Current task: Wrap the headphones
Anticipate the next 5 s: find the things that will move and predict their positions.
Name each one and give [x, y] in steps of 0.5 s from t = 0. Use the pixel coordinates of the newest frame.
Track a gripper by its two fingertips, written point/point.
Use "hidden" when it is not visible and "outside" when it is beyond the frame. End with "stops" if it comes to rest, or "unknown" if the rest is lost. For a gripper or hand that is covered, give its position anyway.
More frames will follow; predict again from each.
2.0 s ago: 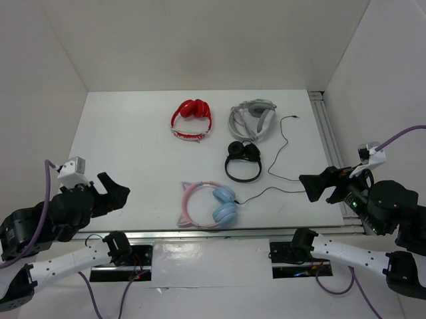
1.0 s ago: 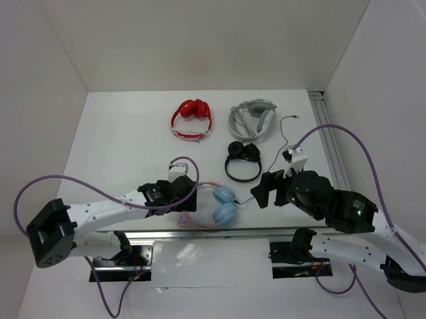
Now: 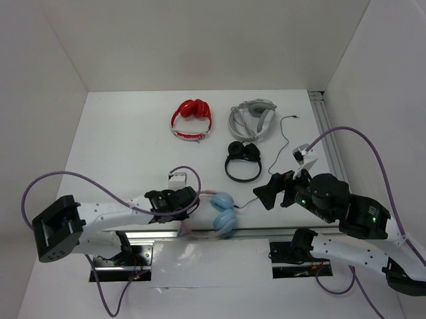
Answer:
pink and blue cat-ear headphones: [209, 214] [184, 184] [180, 174] [169, 166] [149, 145] [160, 128] [177, 122] [201, 161] [210, 199] [207, 216] [196, 211]
robot's left gripper: [181, 211]/[182, 211] [154, 174]/[156, 174] [151, 166]/[153, 166] [137, 160]/[139, 160] [119, 147]/[120, 146] [124, 135]/[126, 134] [139, 122]/[141, 121] [181, 149]/[182, 149] [191, 167]/[193, 169] [196, 184]/[197, 186] [180, 174]/[181, 176]
robot's right gripper: [253, 189]/[274, 180] [246, 191]/[263, 172] [225, 177]/[243, 158] [227, 176]/[235, 169] [223, 185]/[223, 184] [234, 180]/[234, 180] [216, 191]/[216, 191] [227, 181]/[227, 181] [256, 160]/[256, 160] [253, 162]/[253, 162] [241, 164]/[241, 164]

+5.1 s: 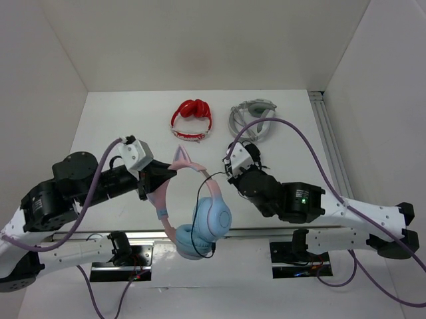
pink and blue cat-ear headphones: [194, 209] [202, 196] [199, 176] [191, 164] [189, 151] [182, 146] [172, 138] [163, 134] [156, 131] [146, 129] [142, 128]
robot's left gripper: [178, 169]/[179, 171] [182, 161]/[183, 163] [171, 151]/[172, 152] [159, 151]/[161, 151] [154, 145]/[156, 145] [146, 139]/[147, 139] [133, 136]/[135, 136] [127, 136]/[128, 135] [121, 135]/[122, 134] [111, 134]/[113, 133] [107, 134]/[109, 133]
robot's right gripper: [237, 167]/[237, 167] [226, 173]/[226, 173] [210, 177]/[210, 177] [197, 190]/[197, 190] [187, 198]/[187, 198] [187, 197]/[187, 197] [175, 191]/[175, 190] [164, 201]/[165, 199] [159, 213]/[160, 207] [170, 221]/[171, 218] [174, 234]/[174, 234]

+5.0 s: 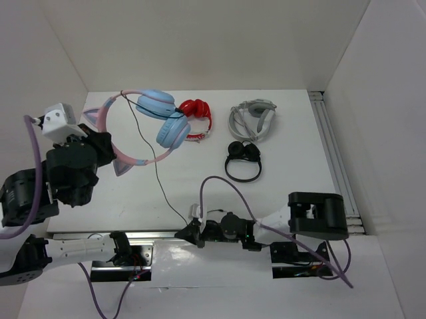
pink and blue cat-ear headphones: [142, 128] [163, 129] [175, 143] [183, 161] [195, 184] [199, 203] [196, 215] [185, 198] [175, 163] [168, 143] [172, 148]
robot's left gripper: [107, 134]/[109, 133] [125, 136]/[127, 135] [139, 141]/[141, 141] [149, 153]/[151, 153] [171, 165]/[173, 165] [187, 180]/[188, 181] [183, 184]/[184, 186] [169, 174]/[170, 176] [146, 148]/[148, 148] [131, 144]/[133, 143] [136, 147]/[138, 146]
robot's right gripper: [174, 234]/[174, 234] [182, 264]/[182, 264] [189, 249]/[189, 249] [195, 206]/[195, 206] [209, 170]/[209, 170] [232, 136]/[232, 136] [236, 132]/[236, 132] [223, 145]/[223, 145] [206, 173]/[206, 173] [187, 197]/[187, 197] [182, 211]/[182, 211]

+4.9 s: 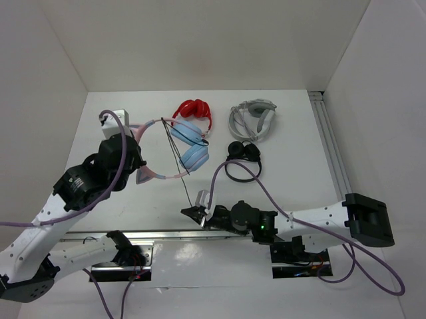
pink and blue cat-ear headphones: [172, 148] [174, 150] [172, 153] [174, 156] [184, 163] [179, 160] [167, 153] [161, 145] [156, 138] [159, 142] [163, 145]
robot's left gripper: [136, 147]/[138, 147] [139, 145]/[141, 145] [137, 150]/[139, 150] [137, 150]/[139, 150] [156, 153]/[157, 154] [147, 151]/[149, 152] [131, 149]/[133, 149] [123, 140]/[125, 140] [118, 137]/[120, 136] [122, 140]/[124, 140] [127, 142]/[129, 142]
robot's right gripper: [181, 211]/[181, 211] [183, 206]/[183, 206] [185, 205]/[185, 205] [191, 204]/[191, 203] [195, 196]/[195, 196] [203, 212]/[203, 212] [204, 208]/[204, 208] [188, 200]/[188, 200] [176, 209]/[178, 203] [178, 193]/[193, 179] [185, 199]/[200, 183]

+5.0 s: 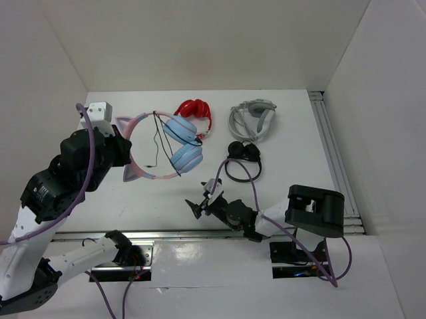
pink and blue cat-ear headphones: [163, 145] [167, 149] [166, 150] [166, 150] [165, 149] [161, 147] [164, 142] [176, 156] [184, 178] [195, 191] [200, 192]
robot's left gripper: [127, 142]/[129, 142] [130, 144]/[132, 144] [127, 144]/[129, 144] [130, 145]/[132, 145] [131, 145]/[133, 145] [123, 145]/[125, 145] [125, 141]/[127, 140] [138, 147]/[140, 147] [160, 163]/[162, 164] [176, 172]/[177, 173] [178, 172]/[179, 173]
robot's right gripper: [185, 199]/[200, 183] [171, 186]/[186, 169] [176, 162]/[182, 156] [171, 174]/[178, 167] [172, 175]/[173, 174] [180, 184]/[180, 184] [176, 198]/[176, 198] [185, 212]/[185, 211] [196, 205]/[197, 204] [205, 194]/[206, 194] [215, 186]/[215, 185]

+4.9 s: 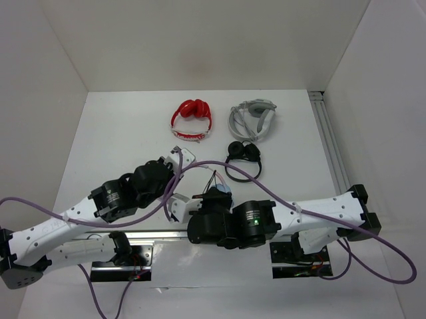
pink and blue cat-ear headphones: [199, 192] [203, 193] [206, 199] [200, 212] [199, 214] [204, 215] [197, 196] [182, 165] [157, 138] [148, 134] [141, 125]
robot's left gripper: [179, 172]/[180, 173] [183, 172]/[185, 174] [187, 175]/[188, 176] [184, 186]/[185, 187] [185, 188]/[186, 189] [189, 190]/[190, 191] [183, 181]/[184, 182] [155, 155]/[156, 156] [126, 138]/[127, 138] [117, 140]/[119, 139] [111, 144]/[112, 143]
robot's right gripper: [212, 188]/[212, 188] [224, 178]/[224, 178] [231, 172]/[232, 170] [238, 170]/[242, 160] [243, 166]/[250, 154] [241, 164]/[254, 150] [229, 170]/[244, 154] [248, 160]/[264, 142] [244, 166]/[261, 149] [245, 167]/[262, 151] [243, 171]/[260, 155]

